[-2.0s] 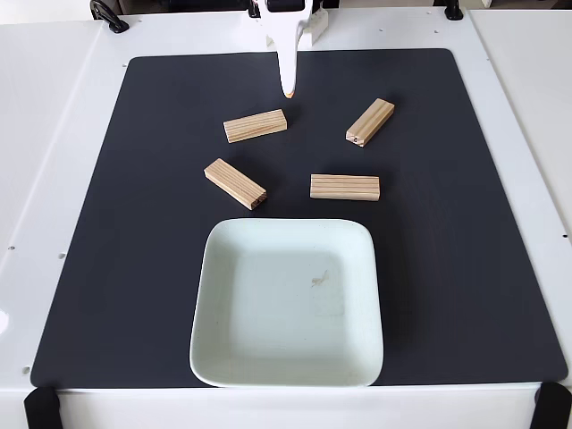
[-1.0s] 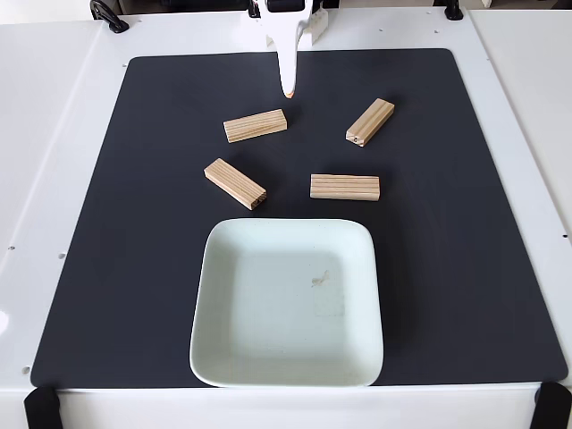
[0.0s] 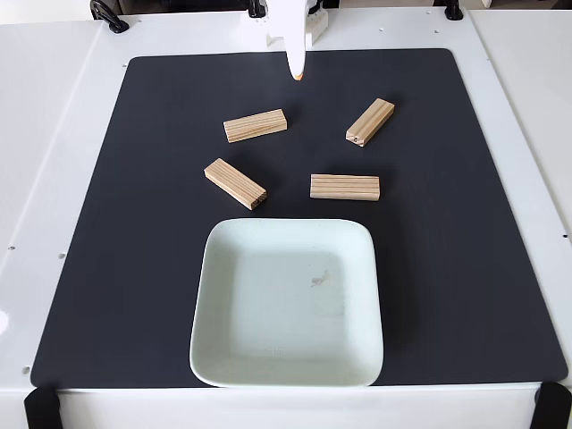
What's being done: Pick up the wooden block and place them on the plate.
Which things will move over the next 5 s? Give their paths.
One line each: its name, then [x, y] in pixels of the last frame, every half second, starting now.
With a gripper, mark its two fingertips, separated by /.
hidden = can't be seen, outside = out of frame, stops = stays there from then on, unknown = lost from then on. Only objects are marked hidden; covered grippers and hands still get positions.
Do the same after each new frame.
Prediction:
wooden block: [345, 187] [345, 187] [345, 187] [345, 187] [345, 187] [345, 187] [345, 187] [347, 182] [364, 179] [356, 78] [311, 174]
gripper: [296, 81]/[296, 81] [306, 55]/[306, 55] [340, 134]/[340, 134] [344, 157]/[344, 165] [334, 148]/[336, 176] [334, 165]/[336, 193] [332, 170]/[334, 199] [332, 171]/[334, 189] [343, 183]/[345, 194] [336, 79]/[337, 74] [285, 180]/[282, 177]

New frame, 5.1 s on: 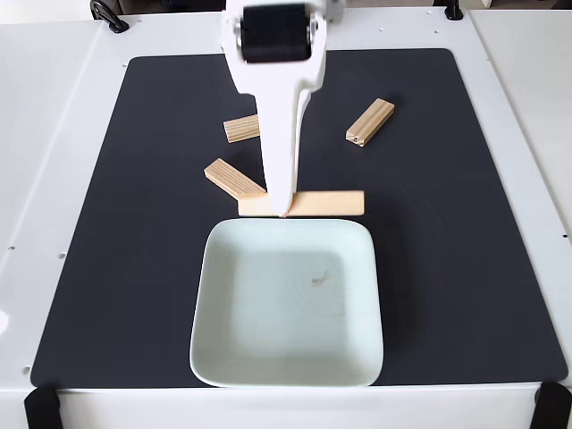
wooden block: [301, 204] [302, 267] [302, 279] [298, 296] [295, 322] [294, 327] stops
gripper: [282, 214]/[280, 212] [260, 294]/[257, 299] [289, 288]/[289, 294] [278, 282]/[276, 310] [286, 230]/[286, 236] [323, 115]/[323, 115] [351, 80]/[351, 80] [374, 44]/[375, 44] [371, 93]/[377, 95] [361, 98]/[400, 114] [351, 116]/[388, 135]

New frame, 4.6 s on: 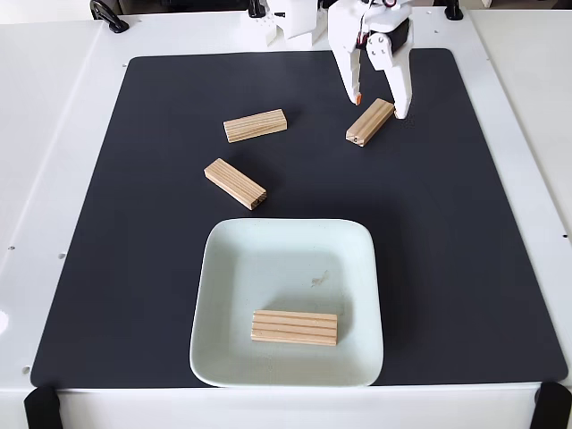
wooden block: [370, 122] [366, 121] [361, 119] [363, 107] [347, 131] [262, 295] [267, 306] [274, 322] [282, 338] [289, 355] [289, 355]
gripper: [358, 105]/[397, 120] [351, 117]/[387, 136] [351, 118]/[363, 123] [375, 103]/[388, 101] [348, 133]/[354, 130] [272, 294]/[270, 300] [275, 308]/[273, 315] [291, 290]/[291, 298] [295, 290]/[294, 311] [294, 268]/[293, 292] [290, 149]/[290, 149]

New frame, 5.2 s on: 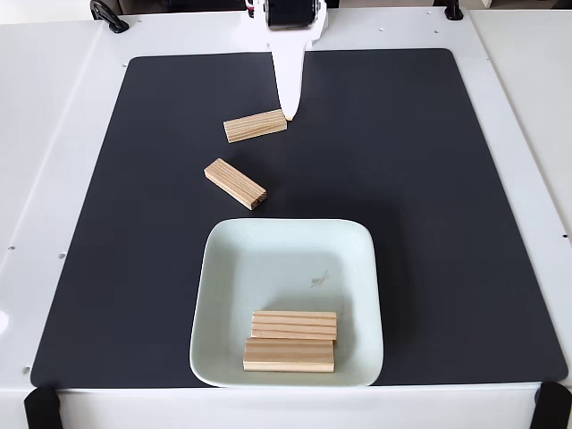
wooden block: [256, 126] [256, 126] [256, 126] [256, 126] [256, 126] [256, 126] [256, 126] [254, 125] [256, 116] [275, 104] [279, 200]
gripper: [288, 120]/[288, 121] [281, 82]/[281, 82] [243, 81]/[243, 81] [238, 103]/[239, 106] [240, 104]/[250, 126] [248, 109]/[258, 133] [249, 116]/[260, 140] [249, 122]/[254, 133] [241, 117]/[245, 125] [275, 91]/[277, 93] [296, 199]/[295, 206]

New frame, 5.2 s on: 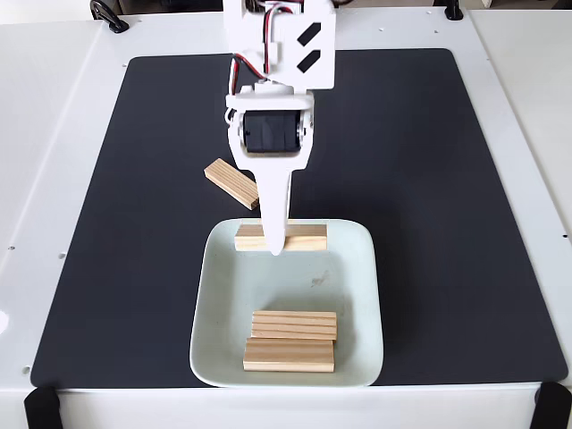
wooden block: [281, 238] [276, 265] [272, 292] stops
gripper: [281, 239]/[279, 248] [275, 270]/[272, 279] [275, 268]/[264, 308] [277, 250]/[265, 289] [270, 155]/[270, 155] [243, 129]/[243, 129] [212, 162]/[212, 162] [223, 155]/[200, 174] [233, 157]/[209, 178] [237, 172]/[212, 194] [247, 174]/[222, 196]

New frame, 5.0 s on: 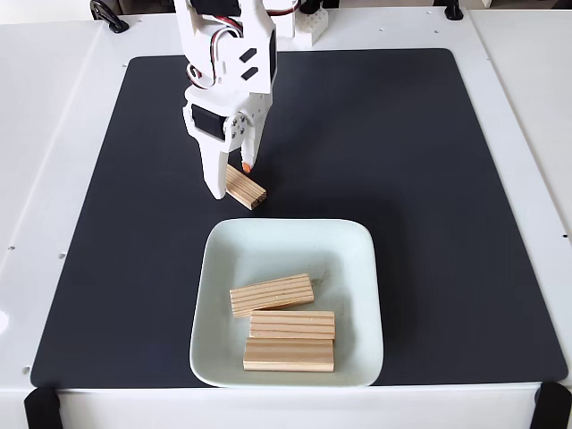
wooden block: [235, 184] [236, 180] [241, 156] [271, 78] [276, 87] [275, 229] [295, 280] [302, 300] [303, 295] stops
gripper: [247, 174]/[222, 196] [248, 177]/[226, 199] [247, 159]/[237, 167] [276, 78]/[272, 75] [277, 94]/[274, 88] [273, 246]/[269, 249] [304, 270]/[303, 274] [302, 232]/[299, 264] [296, 181]/[290, 191] [300, 90]/[293, 19] outside

